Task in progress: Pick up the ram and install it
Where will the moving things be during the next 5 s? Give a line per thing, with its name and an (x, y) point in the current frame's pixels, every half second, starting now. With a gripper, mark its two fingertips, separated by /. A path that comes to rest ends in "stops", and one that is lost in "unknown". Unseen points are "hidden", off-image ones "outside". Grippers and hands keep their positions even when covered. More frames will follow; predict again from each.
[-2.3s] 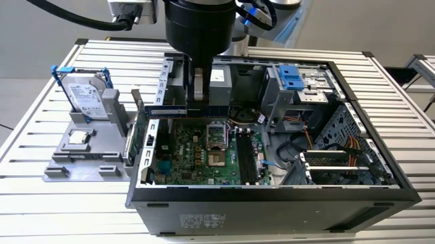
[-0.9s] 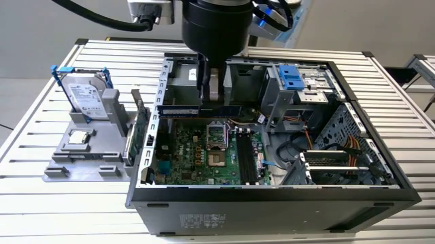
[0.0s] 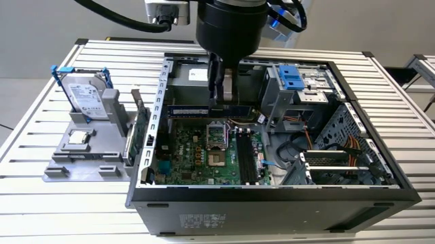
RAM stick: (209, 112) (214, 112) (219, 112) (223, 112) (228, 112) (232, 112) (237, 112) (242, 112) (248, 112) (253, 112) (259, 112)
gripper: (214, 114)/(214, 114) (219, 114)/(219, 114) (223, 114)/(223, 114) (227, 114)/(227, 114) (231, 114)/(231, 114) (236, 114)/(236, 114) (240, 114)/(240, 114) (245, 114)/(245, 114) (250, 114)/(250, 114) (255, 114)/(255, 114) (260, 114)/(260, 114)

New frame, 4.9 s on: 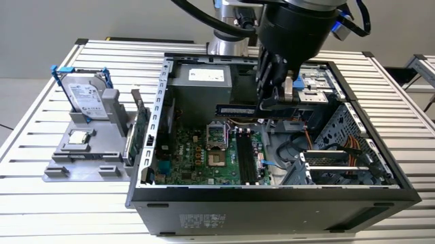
RAM stick: (258, 112) (262, 112) (267, 111) (272, 111) (275, 110) (275, 109) (275, 105) (276, 102) (277, 99) (278, 98) (279, 97)
gripper: (259, 114)/(259, 114) (264, 114)/(264, 114) (269, 114)/(269, 114) (273, 114)/(273, 114) (276, 113)/(276, 113) (277, 112)/(277, 112) (277, 108)/(277, 108) (277, 105)/(277, 105) (278, 102)/(278, 102) (280, 99)/(280, 99) (281, 98)/(281, 98)

